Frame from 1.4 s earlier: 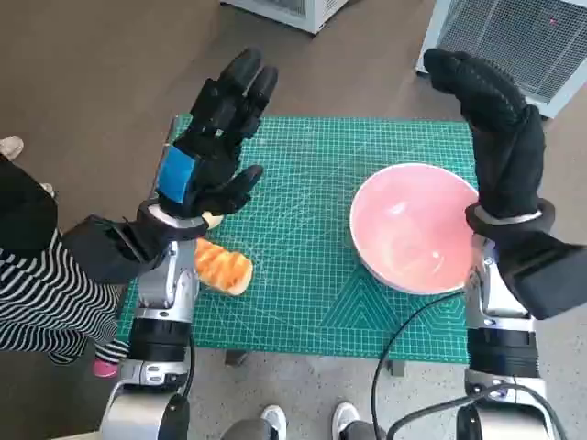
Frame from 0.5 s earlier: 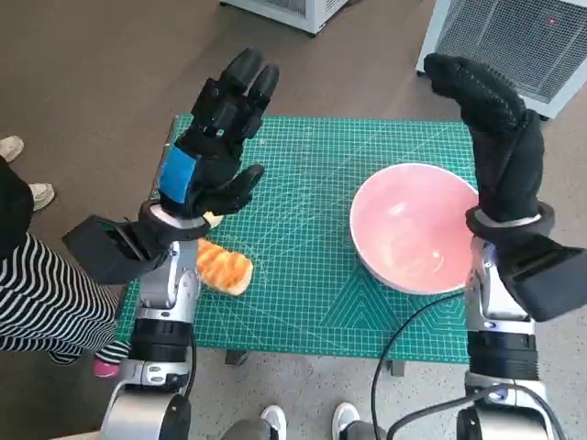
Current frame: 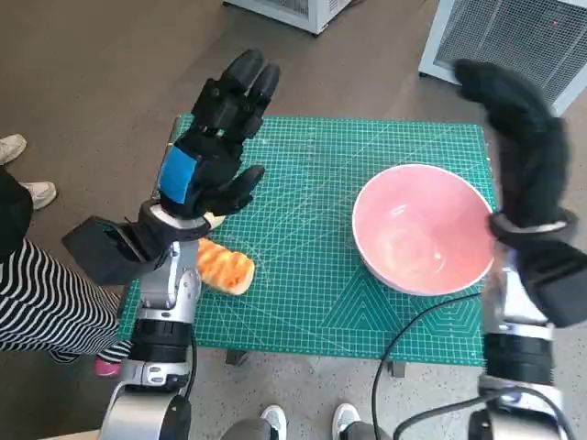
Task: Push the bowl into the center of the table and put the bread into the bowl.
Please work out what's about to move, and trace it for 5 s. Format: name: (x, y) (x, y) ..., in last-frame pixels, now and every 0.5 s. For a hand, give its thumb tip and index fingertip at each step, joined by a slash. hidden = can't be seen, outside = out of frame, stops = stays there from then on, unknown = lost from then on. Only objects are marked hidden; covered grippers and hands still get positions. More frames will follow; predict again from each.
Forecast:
pink bowl: (421, 228) (421, 228) (421, 228) (421, 228) (415, 225) (392, 214) (362, 214) (354, 214) (345, 215) stops
left robot hand: (262, 169)/(258, 53) (258, 170)/(253, 55) (255, 171)/(249, 57) (250, 171)/(245, 57) (245, 175)/(239, 61) (235, 178)/(226, 65) (232, 182)/(221, 71) (227, 184)/(214, 74) (223, 186)/(207, 77) (224, 182)/(206, 71) (231, 171)/(214, 53)
right robot hand: (558, 121)/(456, 67) (568, 145)/(491, 104) (577, 169)/(526, 140) (573, 186)/(532, 167) (534, 177)/(493, 171) (500, 162)/(460, 158) (473, 147)/(432, 143) (471, 134)/(427, 131) (468, 121)/(423, 118) (519, 70)/(450, 39) (498, 106)/(396, 60)

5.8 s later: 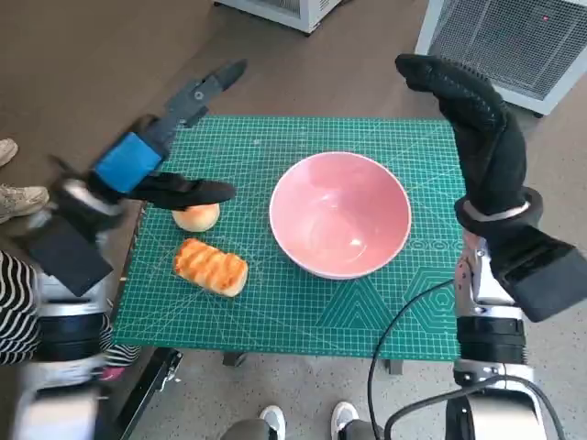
long ridged bread: (215, 266) (215, 266) (215, 266) (215, 266) (215, 264) (216, 257) (217, 261) (221, 250) (264, 213) (330, 169) (339, 182)
left robot hand: (233, 192)/(244, 64) (194, 235)/(234, 126) (187, 277)/(243, 194) (189, 290)/(247, 222) (193, 284)/(249, 231) (200, 275)/(249, 232) (200, 276)/(249, 247) (205, 269)/(257, 235) (248, 237)/(303, 196) (314, 195)/(371, 152) (321, 206)/(374, 169)
right robot hand: (509, 113)/(399, 62) (511, 113)/(401, 62) (512, 114)/(402, 63) (513, 113)/(404, 63) (515, 115)/(405, 65) (523, 115)/(411, 67) (524, 118)/(411, 68) (525, 116)/(412, 67) (527, 115)/(413, 66) (530, 115)/(415, 67) (538, 123)/(423, 71)

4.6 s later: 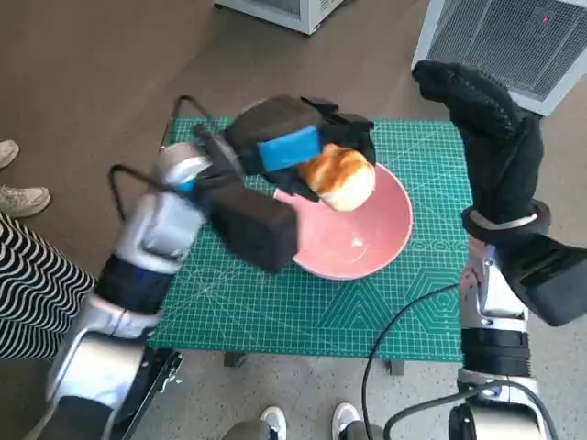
long ridged bread: (332, 171) (340, 185) (340, 218) (343, 219) (345, 228) (342, 241) stops
round bread bun: hidden (197, 199) (197, 199) hidden (201, 199) (201, 199) (201, 199) (201, 199) (196, 200) (195, 205) (194, 214)
left robot hand: (317, 199)/(372, 158) (322, 207)/(374, 171) (311, 213)/(370, 178) (286, 207)/(351, 145) (217, 195)/(271, 102) (165, 200)/(207, 107) (156, 212)/(197, 128) (171, 214)/(214, 144) (180, 219)/(222, 154) (183, 222)/(220, 175) (184, 217)/(216, 186)
right robot hand: (531, 118)/(415, 69) (539, 124)/(425, 71) (544, 127)/(429, 72) (545, 129)/(431, 73) (546, 131)/(432, 74) (545, 130)/(432, 76) (542, 126)/(430, 74) (544, 125)/(431, 73) (550, 125)/(433, 71) (552, 128)/(435, 75) (553, 130)/(436, 78)

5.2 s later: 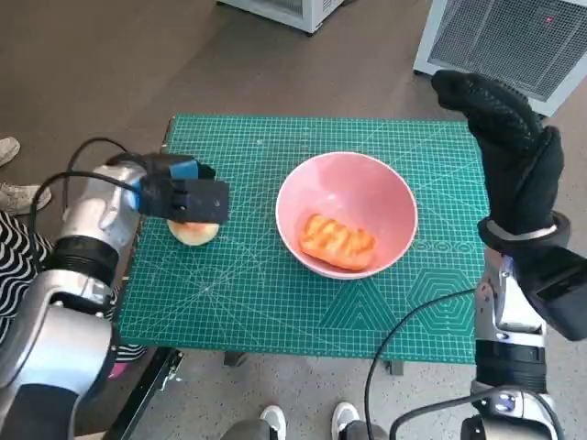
round bread bun: (193, 220) (219, 196) (260, 210) (256, 215) hidden (258, 208) stops
left robot hand: (183, 211)/(214, 183) (189, 161)/(227, 134) (241, 125)/(275, 111) (294, 142)/(327, 136) (302, 157)/(335, 153) (269, 167)/(307, 141) (224, 199)/(269, 128) (221, 224)/(260, 133) (238, 234)/(269, 151) (247, 240)/(271, 166) (249, 243)/(268, 176)
right robot hand: (552, 129)/(436, 78) (551, 129)/(433, 78) (551, 129)/(434, 78) (551, 131)/(435, 79) (557, 136)/(440, 82) (563, 139)/(446, 84) (559, 139)/(444, 85) (553, 139)/(440, 87) (552, 137)/(439, 86) (558, 137)/(442, 86) (567, 137)/(448, 87)

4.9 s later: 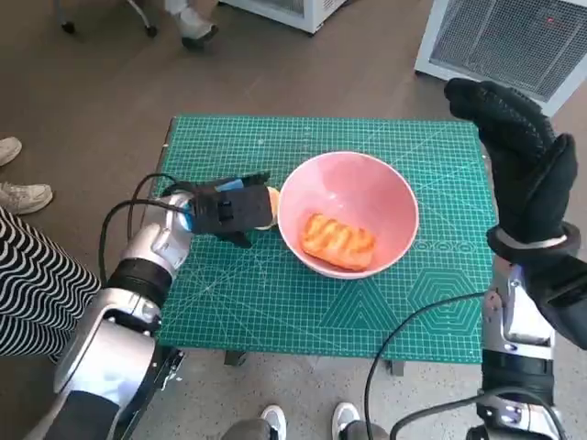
round bread bun: (260, 206) (257, 208) (252, 209) (249, 208) (252, 204) (287, 199) (322, 194) (351, 194) (356, 201) stops
left robot hand: (250, 245)/(269, 175) (246, 236)/(264, 181) (240, 231)/(259, 186) (236, 229)/(257, 186) (237, 222)/(262, 181) (268, 218)/(300, 176) (299, 215)/(339, 171) (323, 214)/(371, 166) (330, 207)/(377, 134) (315, 166)/(329, 50) (277, 170)/(277, 37)
right robot hand: (567, 137)/(448, 86) (567, 140)/(448, 90) (566, 140)/(447, 90) (564, 140)/(447, 90) (564, 140)/(447, 90) (564, 140)/(447, 90) (565, 140)/(447, 90) (567, 141)/(449, 90) (575, 139)/(457, 84) (576, 129)/(460, 72) (558, 112)/(443, 55)

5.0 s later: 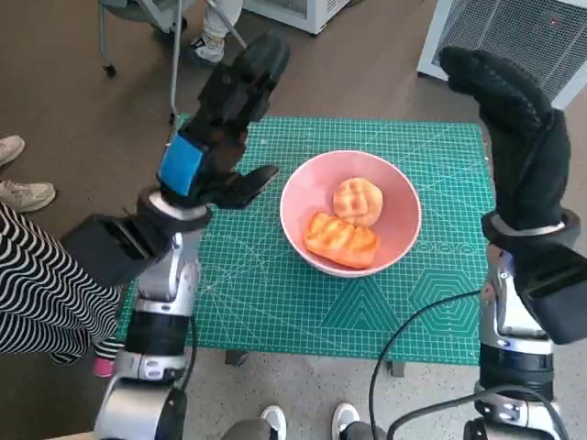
left robot hand: (277, 170)/(277, 37) (266, 172)/(260, 49) (269, 173)/(264, 46) (273, 174)/(269, 44) (276, 175)/(273, 41) (279, 174)/(279, 38) stops
right robot hand: (558, 112)/(443, 55) (545, 106)/(431, 50) (549, 110)/(434, 53) (553, 114)/(436, 55) (558, 117)/(440, 57) (565, 117)/(446, 57) (567, 116)/(448, 58) (565, 116)/(447, 60) (562, 116)/(447, 62) stops

